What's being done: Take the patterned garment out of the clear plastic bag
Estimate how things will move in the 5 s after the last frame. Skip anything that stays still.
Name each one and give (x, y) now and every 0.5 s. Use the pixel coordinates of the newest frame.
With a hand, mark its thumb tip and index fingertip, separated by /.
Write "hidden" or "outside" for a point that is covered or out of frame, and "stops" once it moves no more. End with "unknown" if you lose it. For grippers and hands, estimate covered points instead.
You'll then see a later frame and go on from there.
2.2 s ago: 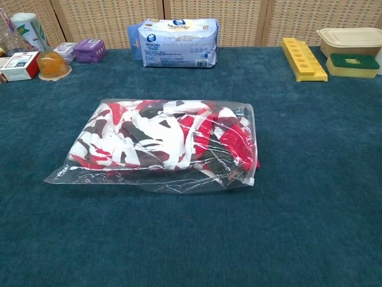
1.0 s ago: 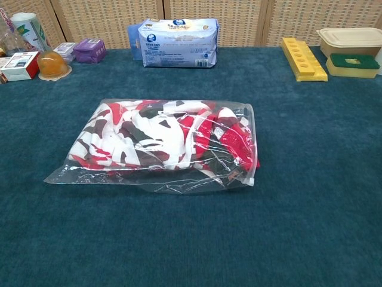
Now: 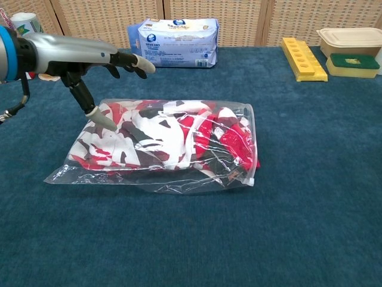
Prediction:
clear plastic zip bag: (162, 145) (162, 145) (174, 147) (191, 149) (221, 114) (234, 95) (247, 105) (255, 105) (261, 109) (267, 115) (271, 116)
red and white patterned garment: (166, 136) (166, 136) (178, 140) (194, 143) (218, 106) (236, 84) (250, 93) (257, 94) (262, 99) (269, 104) (272, 106)
left robot hand: (115, 128)/(154, 70) (162, 144)/(199, 92) (192, 149)/(222, 106) (220, 147)/(242, 117) (241, 100)/(257, 61) (243, 83)/(269, 32) (255, 92)/(282, 42) (261, 92)/(286, 41) (267, 96)/(292, 46) (275, 101)/(300, 52) (280, 103)/(305, 53)
right robot hand: outside outside outside outside outside outside outside outside outside (364, 95)/(339, 37) (351, 95)/(331, 42)

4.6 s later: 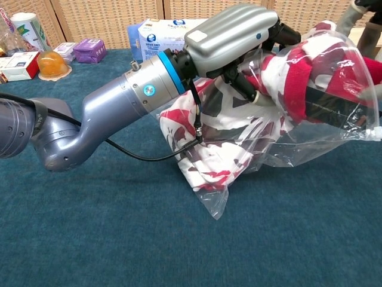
clear plastic zip bag: (269, 115) (272, 117) (272, 118) (273, 122) (272, 124) (270, 123) (270, 123) (268, 128) (267, 130) (266, 131) (269, 128)
red and white patterned garment: (270, 105) (273, 106) (273, 107) (273, 111) (273, 113) (269, 115) (269, 117) (265, 123) stops
left robot hand: (276, 102)/(301, 53) (281, 103)/(306, 53) (281, 105)/(306, 55) (281, 110)/(308, 59) (282, 113)/(307, 62) (272, 110)/(299, 53) (264, 100)/(299, 18) (189, 112)/(213, 72) (164, 127)/(184, 103) (171, 139)/(190, 118) (186, 129)/(196, 120)
right robot hand: (359, 95)/(337, 37) (349, 94)/(329, 43) (341, 89)/(328, 49) (338, 86)/(328, 51) (344, 78)/(330, 43) (337, 80)/(331, 46) (341, 84)/(335, 52) (343, 90)/(336, 58) (341, 93)/(336, 62) (341, 94)/(335, 63) (341, 94)/(337, 66)

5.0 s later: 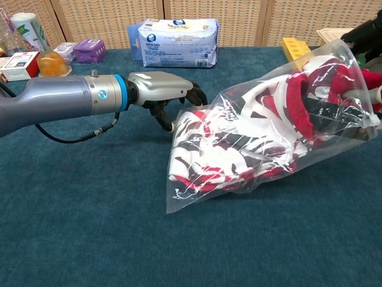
clear plastic zip bag: (269, 128) (251, 130) (228, 133) (193, 137) (142, 125) (65, 113) (60, 135) (73, 146) (69, 149) (60, 159) (61, 160)
red and white patterned garment: (266, 125) (257, 125) (246, 125) (234, 124) (241, 109) (257, 101) (275, 128) (275, 133) (275, 136) stops
left robot hand: (186, 129)/(196, 120) (167, 122)/(173, 114) (145, 116)/(149, 110) (114, 109)/(118, 103) (81, 89)/(84, 85) outside outside outside outside outside outside
right robot hand: (341, 94)/(337, 66) (341, 96)/(337, 68) (341, 97)/(336, 70) (344, 94)/(340, 68) (366, 80)/(364, 55) outside outside outside outside outside outside

